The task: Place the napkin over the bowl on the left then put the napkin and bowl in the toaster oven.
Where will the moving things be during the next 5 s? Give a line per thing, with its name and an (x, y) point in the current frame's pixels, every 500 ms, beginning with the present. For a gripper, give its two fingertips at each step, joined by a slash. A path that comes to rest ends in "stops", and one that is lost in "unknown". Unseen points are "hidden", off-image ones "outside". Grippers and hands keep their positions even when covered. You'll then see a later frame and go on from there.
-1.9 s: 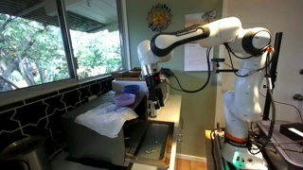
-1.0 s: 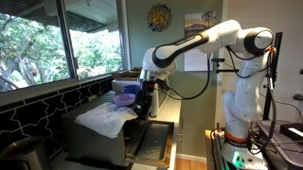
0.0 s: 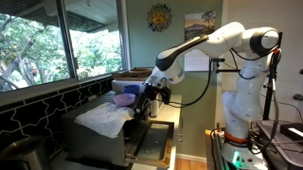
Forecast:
white paper napkin: (107, 119) (107, 119) (107, 119) (106, 118) (105, 118) (103, 117) (100, 114) (99, 109) (99, 105) (99, 102) (106, 98)
gripper: (138, 121)/(136, 118) (137, 120)/(137, 119) (138, 119)/(138, 119) (136, 112)/(136, 112) (131, 103)/(131, 103) (122, 98)/(122, 98) (113, 90)/(113, 90) (109, 83)/(109, 83) (102, 78)/(102, 78) (100, 72)/(100, 72) (110, 70)/(110, 70)

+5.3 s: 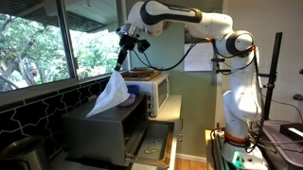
white paper napkin: (111, 95) (115, 98) (120, 100) (124, 100) (126, 100) (126, 100) stops
gripper: (117, 71)/(117, 71) (130, 81)/(130, 81) (139, 86)/(139, 86) (140, 85)/(140, 85) (143, 86)/(143, 86) (148, 83)/(144, 84) (147, 83)/(139, 82) (142, 87)/(132, 85) (139, 90)/(130, 89) (136, 93)/(129, 94) (136, 94)/(128, 95)

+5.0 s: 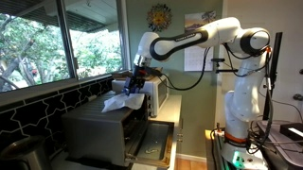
white paper napkin: (124, 102) (124, 101) (125, 98) (126, 97) (136, 104) (148, 112) (147, 114) (146, 115) (145, 116) stops
light purple bowl: (125, 100) (125, 100) (125, 97) (127, 95) (137, 102) (149, 110) (147, 112) (145, 114) (143, 115) (142, 115) (140, 115)
gripper: (136, 94)/(128, 95) (133, 97)/(130, 97) (131, 95)/(130, 95) (133, 92)/(133, 92) (145, 100)/(144, 100) (156, 108)/(156, 108) (156, 113)/(155, 113) (151, 113)/(151, 113) (151, 115)/(151, 115) (152, 115)/(151, 115) (148, 113)/(148, 113)

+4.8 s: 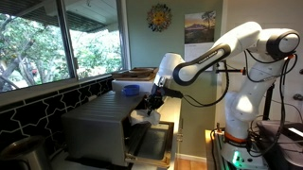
white paper napkin: (143, 117) (141, 117) (138, 117) (136, 118) (136, 119) stops
light purple bowl: (142, 115) (139, 115) (136, 115) (134, 115) (132, 116) stops
gripper: (150, 114)/(149, 114) (147, 113)/(146, 113) (144, 113)/(144, 113) (141, 114)/(140, 114) (142, 115)/(140, 115) (146, 117)/(138, 116) (150, 116)/(138, 116) (148, 108)/(138, 108) (150, 109)/(144, 112) (150, 113)/(145, 117) (146, 115)/(141, 120)

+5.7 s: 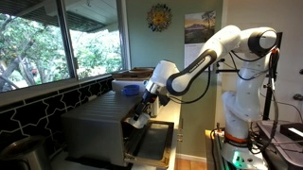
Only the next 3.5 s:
white paper napkin: (134, 120) (131, 120) (130, 120) stops
gripper: (141, 115)/(135, 120) (138, 115)/(132, 120) (136, 115)/(130, 120) (134, 115)/(129, 121) (133, 115)/(128, 122) (135, 113)/(130, 120) (140, 108)/(136, 113) (151, 100)/(150, 104)

